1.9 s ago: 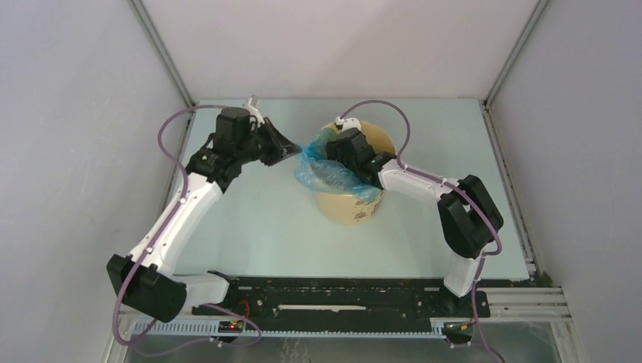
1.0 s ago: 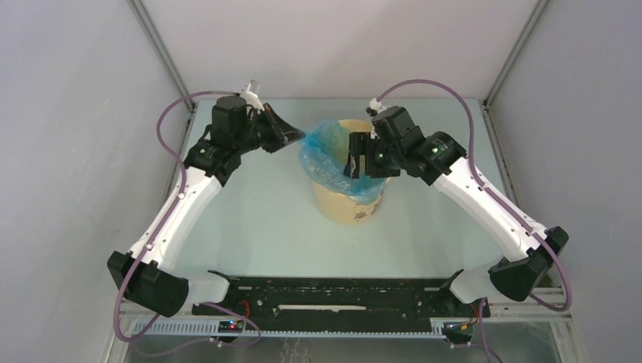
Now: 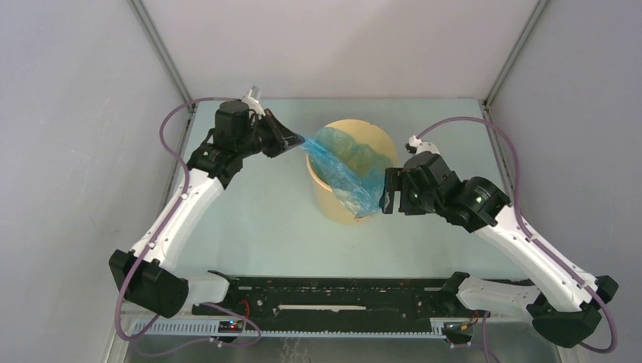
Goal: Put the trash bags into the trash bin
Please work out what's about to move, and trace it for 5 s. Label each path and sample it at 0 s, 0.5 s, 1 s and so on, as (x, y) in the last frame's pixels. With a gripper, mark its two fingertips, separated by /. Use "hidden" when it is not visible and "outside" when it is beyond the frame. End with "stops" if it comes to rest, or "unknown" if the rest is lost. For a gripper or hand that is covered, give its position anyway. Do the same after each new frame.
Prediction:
robot's left gripper: (303, 139)/(303, 139) (298, 148)/(298, 148) (289, 164)/(289, 164) (294, 168)/(294, 168) (299, 170)/(299, 170) (272, 161)/(291, 152) (288, 149)/(312, 147) (301, 158)/(311, 157) (301, 150)/(301, 150) (300, 154)/(308, 150) (292, 162)/(308, 156)
robot's right gripper: (382, 203)/(410, 202) (383, 213)/(398, 212) (379, 215)/(383, 215) (381, 208)/(403, 207) (379, 178)/(393, 180) (383, 176)/(387, 177) (388, 175)/(388, 175) (402, 175)/(402, 175) (401, 200)/(401, 200) (401, 189)/(414, 190) (389, 145)/(412, 142)

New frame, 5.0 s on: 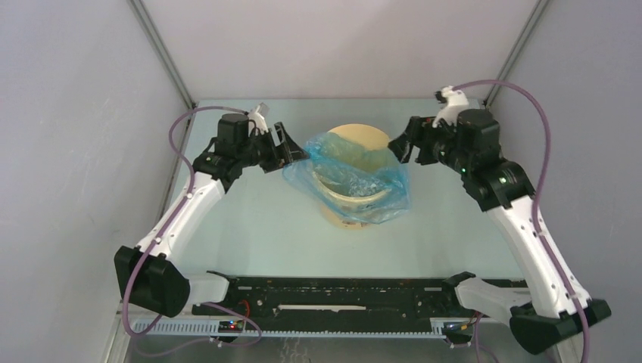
blue plastic trash bag: (350, 178) (350, 179) (350, 180) (353, 179) (357, 177) (358, 176) (358, 175) (357, 173) (357, 172) (358, 171) (359, 165)
robot's left gripper: (292, 162)/(308, 155) (291, 165)/(308, 158) (291, 165)/(307, 158) (290, 167)/(308, 159) (290, 170)/(308, 162) (270, 151)/(297, 151) (305, 142)/(331, 156) (318, 136)/(323, 139) (322, 135)/(336, 141) (322, 145)/(336, 152) (315, 130)/(315, 130)
robot's right gripper: (390, 145)/(413, 142) (373, 171)/(385, 159) (373, 179)/(383, 163) (381, 162)/(381, 162) (400, 135)/(400, 135) (400, 129)/(400, 129) (397, 130)/(397, 130) (399, 129)/(399, 129) (397, 131)/(397, 131) (396, 127)/(396, 127) (394, 122)/(394, 122)

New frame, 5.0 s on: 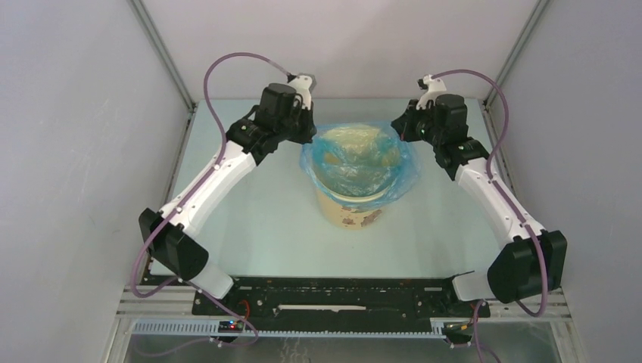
robot's left gripper: (315, 131)/(315, 131) (317, 130)/(317, 130) (313, 152)/(315, 152) (291, 150)/(307, 147) (294, 170)/(307, 166) (304, 175)/(305, 175) (309, 173)/(309, 173) (311, 175)/(311, 175) (312, 182)/(312, 182) stops
robot's right gripper: (394, 123)/(394, 123) (394, 121)/(394, 121) (394, 135)/(397, 136) (410, 133)/(431, 139) (404, 167)/(422, 175) (403, 170)/(414, 176) (406, 179)/(422, 187) (413, 177)/(425, 182) (408, 176)/(410, 177) (401, 185)/(411, 190) (404, 189)/(419, 198)

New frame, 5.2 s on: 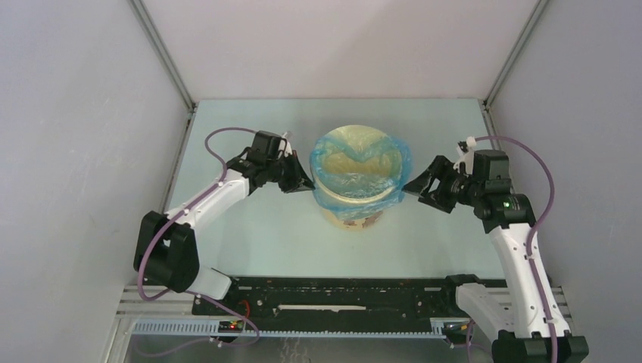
robot's left gripper: (315, 187)/(315, 187) (315, 187)/(315, 187) (315, 187)/(315, 187) (317, 188)/(317, 188) (318, 187)/(318, 187) (319, 190)/(319, 190) (318, 191)/(319, 191) (304, 188)/(313, 184) stops
robot's right gripper: (404, 188)/(419, 198) (397, 199)/(407, 205) (399, 198)/(401, 200) (398, 205)/(403, 208) (417, 165)/(429, 175) (394, 168)/(404, 178) (404, 164)/(416, 174) (387, 128)/(405, 130) (349, 177)/(364, 172) (347, 169)/(365, 164) (345, 185)/(364, 180)

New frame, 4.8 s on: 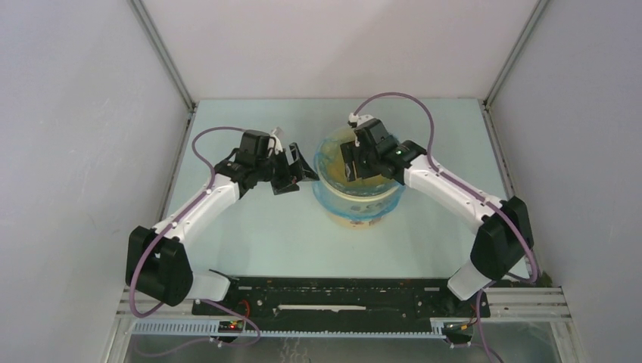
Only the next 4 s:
robot's left gripper: (300, 188)/(318, 178) (300, 188)/(319, 178) (301, 187)/(320, 178) (304, 185)/(322, 175) (307, 186)/(326, 177) (306, 190)/(324, 182) (288, 190)/(311, 182) (208, 109)/(239, 101) (123, 86)/(156, 80)
robot's right gripper: (348, 174)/(367, 168) (343, 194)/(361, 189) (341, 197)/(359, 192) (340, 190)/(358, 185) (339, 199)/(356, 195) (337, 178)/(356, 174) (346, 156)/(371, 152) (435, 115)/(470, 113) (505, 104)/(541, 103)

